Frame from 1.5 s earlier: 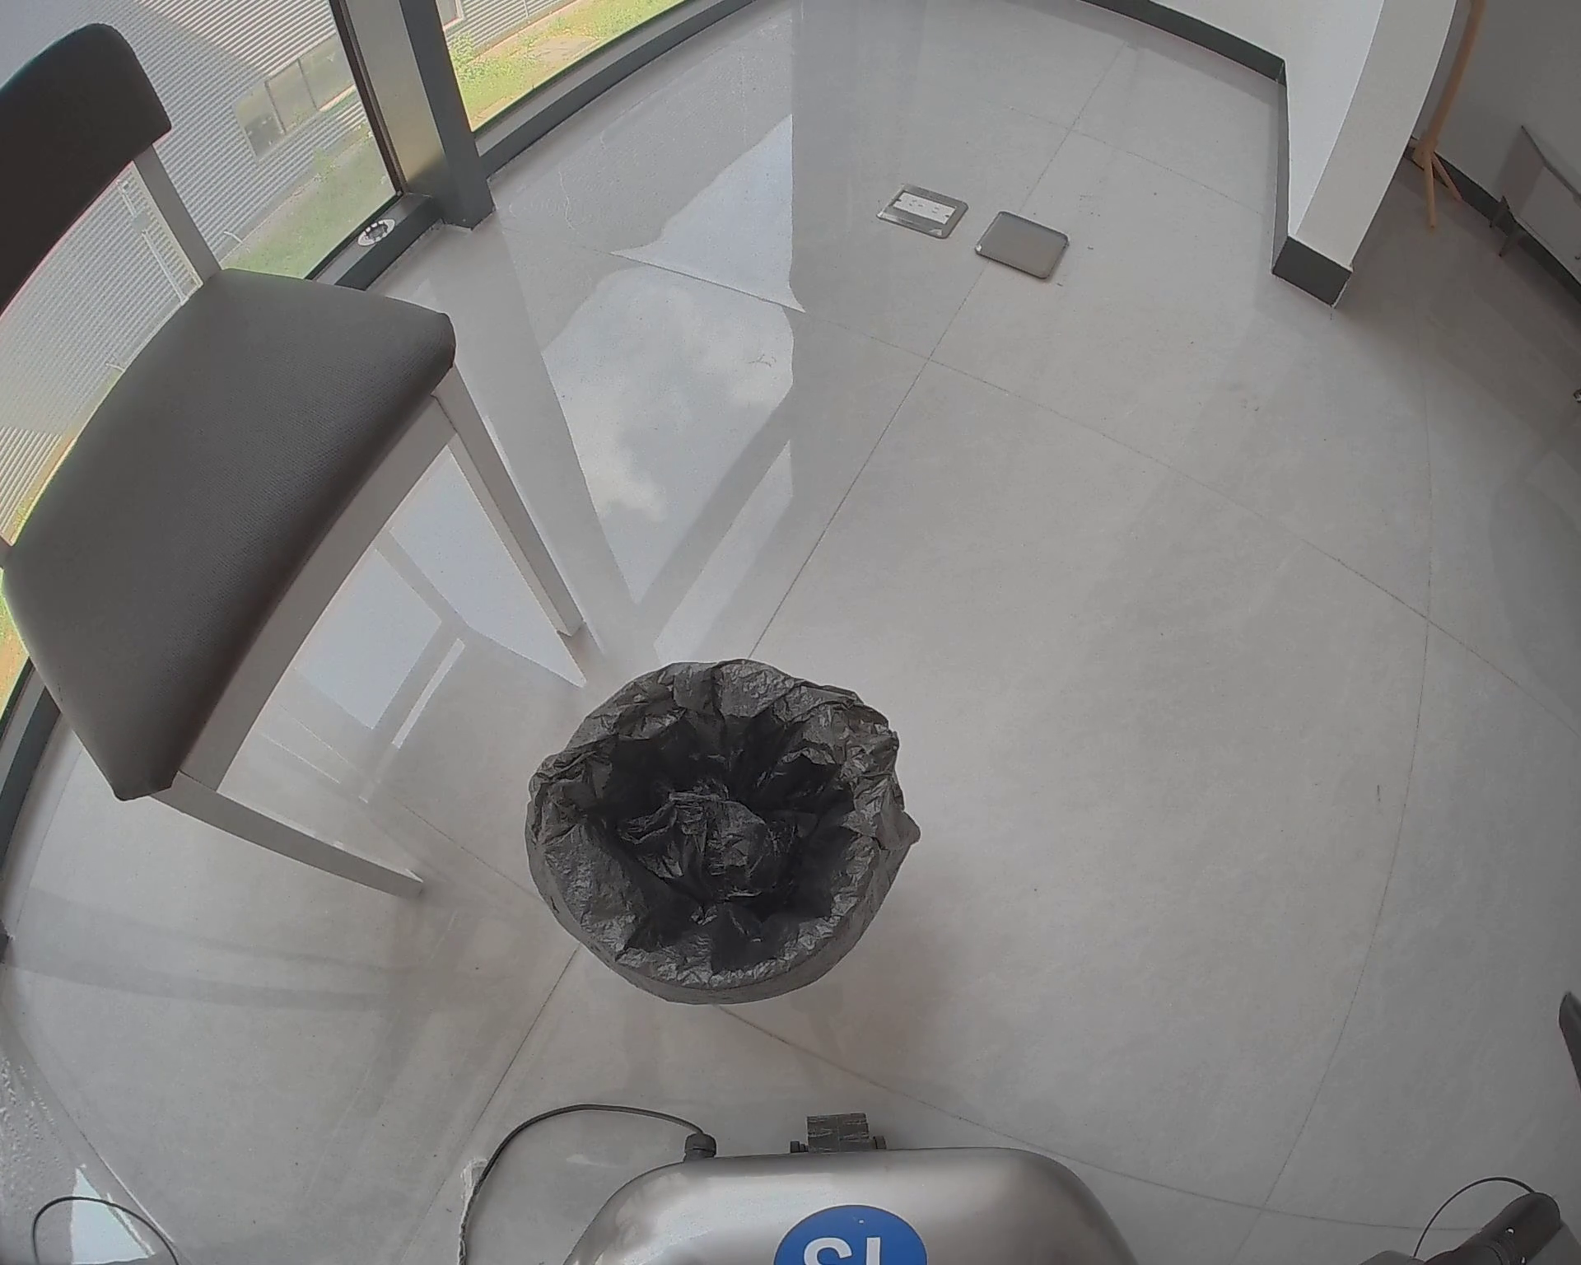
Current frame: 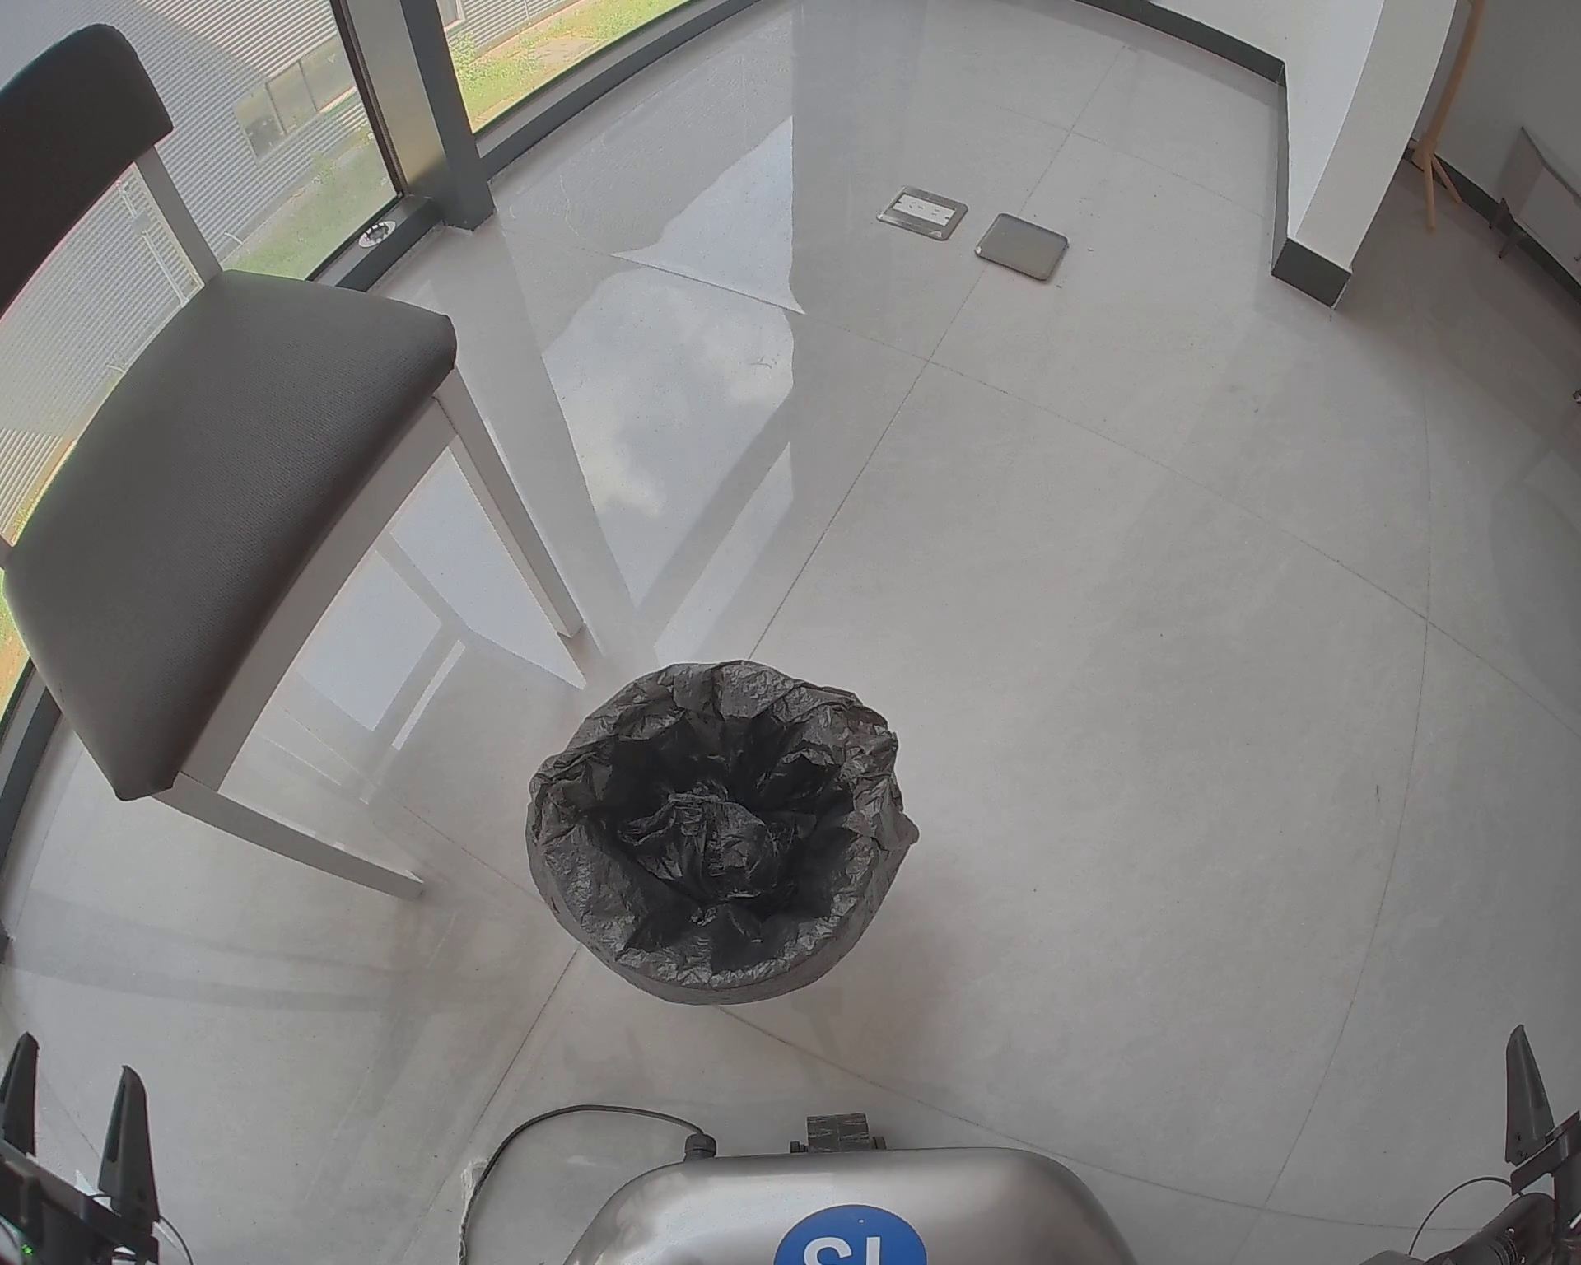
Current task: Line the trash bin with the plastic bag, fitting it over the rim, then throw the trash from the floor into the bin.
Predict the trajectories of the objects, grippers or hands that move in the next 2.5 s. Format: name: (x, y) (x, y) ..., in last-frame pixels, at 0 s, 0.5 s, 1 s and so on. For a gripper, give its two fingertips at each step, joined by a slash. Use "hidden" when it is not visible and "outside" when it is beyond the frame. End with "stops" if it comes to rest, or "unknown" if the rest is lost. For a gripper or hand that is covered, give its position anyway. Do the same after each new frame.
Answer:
robot's left gripper: (34, 1043)/(134, 1078) (75, 1058)/(188, 1115) stops
robot's right gripper: (1523, 1027)/outside (1527, 1022)/outside (1493, 1062)/(1576, 988) (1506, 1044)/outside (1502, 1048)/(1579, 1003) (1502, 1048)/(1579, 1003)

